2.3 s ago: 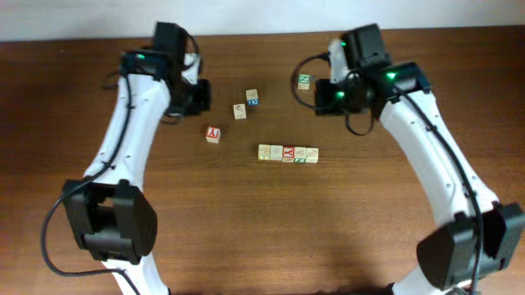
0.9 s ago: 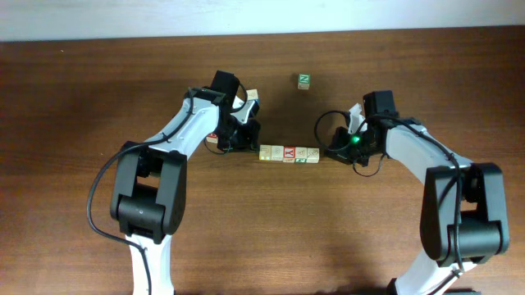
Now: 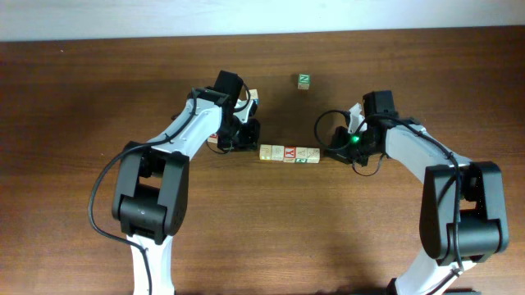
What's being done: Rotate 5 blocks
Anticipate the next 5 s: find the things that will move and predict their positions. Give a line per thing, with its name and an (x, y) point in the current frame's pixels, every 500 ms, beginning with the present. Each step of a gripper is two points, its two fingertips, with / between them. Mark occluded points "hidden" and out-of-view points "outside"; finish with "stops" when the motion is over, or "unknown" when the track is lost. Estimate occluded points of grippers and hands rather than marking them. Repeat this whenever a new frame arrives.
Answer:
pale wooden block: (278, 153) (280, 154) (281, 154) (282, 154) (282, 154) (281, 153) (273, 149) (266, 147) stops
red Y wooden block: (290, 154) (291, 154) (293, 155) (294, 155) (293, 155) (292, 154) (284, 149) (275, 145) (270, 143) stops
green-lettered wooden block: (302, 155) (303, 155) (304, 156) (305, 156) (305, 155) (304, 154) (295, 148) (284, 143) (275, 140) (268, 137) (267, 138)
red I wooden block: (313, 155) (315, 155) (317, 156) (317, 156) (317, 155) (316, 154) (307, 148) (294, 141) (281, 136) (271, 132) (268, 132)
robot's right gripper: (325, 153)/(326, 153) (325, 153)/(325, 153) (325, 153)/(325, 153) (325, 156)/(325, 156) (325, 156)/(325, 156) (324, 156)/(324, 156) (315, 148)/(315, 148) (302, 137)/(302, 137) (292, 131)/(292, 131) (272, 130)/(272, 130) (271, 129)/(271, 129)

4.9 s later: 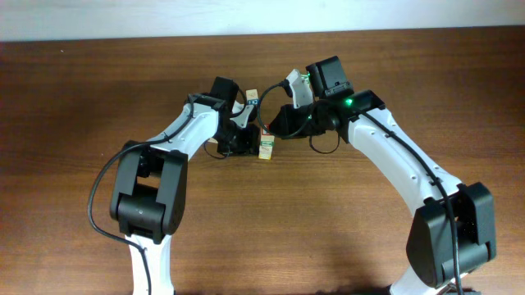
robot's left gripper: (260, 153)/(260, 153) (240, 142)/(240, 142) (238, 137)/(238, 137) (238, 137)/(238, 137) (238, 137)/(238, 137) (238, 137)/(238, 137) (238, 137)/(238, 137) (181, 90)/(201, 88) (135, 93)/(180, 89) stops
robot's right gripper: (271, 130)/(271, 130) (268, 127)/(271, 127) (260, 131)/(264, 130) (260, 129)/(265, 128) (260, 129)/(265, 129) (260, 128)/(266, 128) (259, 126)/(265, 125) (336, 105)/(364, 104) (384, 135)/(437, 132) (379, 117)/(432, 108) (356, 180)/(399, 170)

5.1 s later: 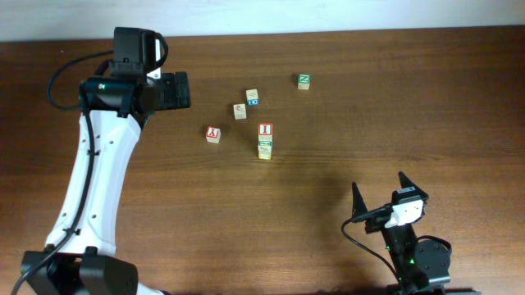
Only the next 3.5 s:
robot's left gripper: (134, 94)/(179, 89) (134, 94)/(179, 89) (134, 94)/(179, 89) (134, 104)/(181, 107) (125, 174)/(173, 176) (128, 185)/(175, 188) stops

